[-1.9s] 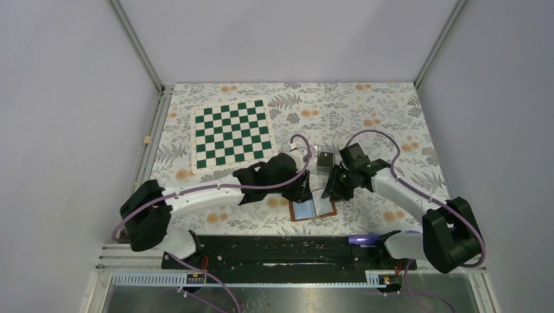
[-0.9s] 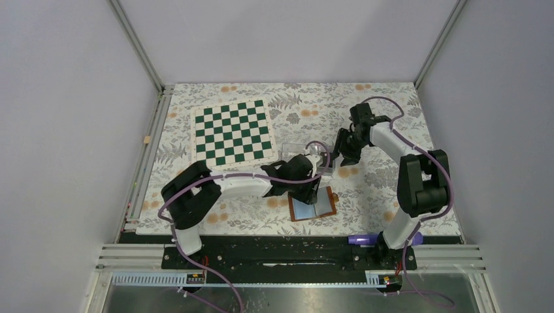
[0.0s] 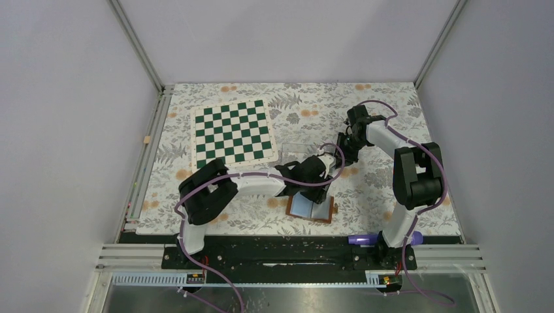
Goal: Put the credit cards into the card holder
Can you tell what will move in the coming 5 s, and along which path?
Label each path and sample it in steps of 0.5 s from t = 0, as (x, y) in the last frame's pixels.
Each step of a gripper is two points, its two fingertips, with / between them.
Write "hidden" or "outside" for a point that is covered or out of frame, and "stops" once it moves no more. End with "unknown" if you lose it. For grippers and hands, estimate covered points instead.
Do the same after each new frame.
brown leather card holder: (311, 207) (304, 215) stops
clear plastic box with cards: (309, 159) (308, 158) (311, 155) (303, 164) (298, 172) (298, 177) stops
robot's left gripper: (316, 194)/(324, 199) (310, 202)/(319, 206) (305, 193)/(316, 196) (291, 179)/(303, 182) (292, 173)/(304, 176) (294, 174)/(305, 176) (297, 183)/(306, 183) (301, 181)/(307, 181) (306, 181)/(308, 181) stops
robot's right gripper: (331, 166)/(334, 167) (332, 167)/(334, 167) (334, 167)/(334, 167) (330, 171)/(330, 171) (321, 186)/(322, 186) (316, 182)/(324, 184) (320, 185)/(322, 186) stops

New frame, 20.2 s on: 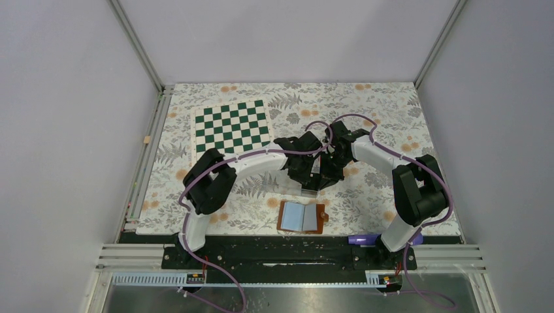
robot's left gripper: (304, 183)/(306, 184) (308, 183)/(309, 183) (308, 184)/(309, 184) (315, 186)/(318, 187) (301, 183)/(307, 184) (303, 184)/(306, 185) (305, 184)/(306, 184) (313, 184)/(313, 184) (308, 185)/(313, 185) (305, 183)/(308, 183) (305, 186)/(307, 186)

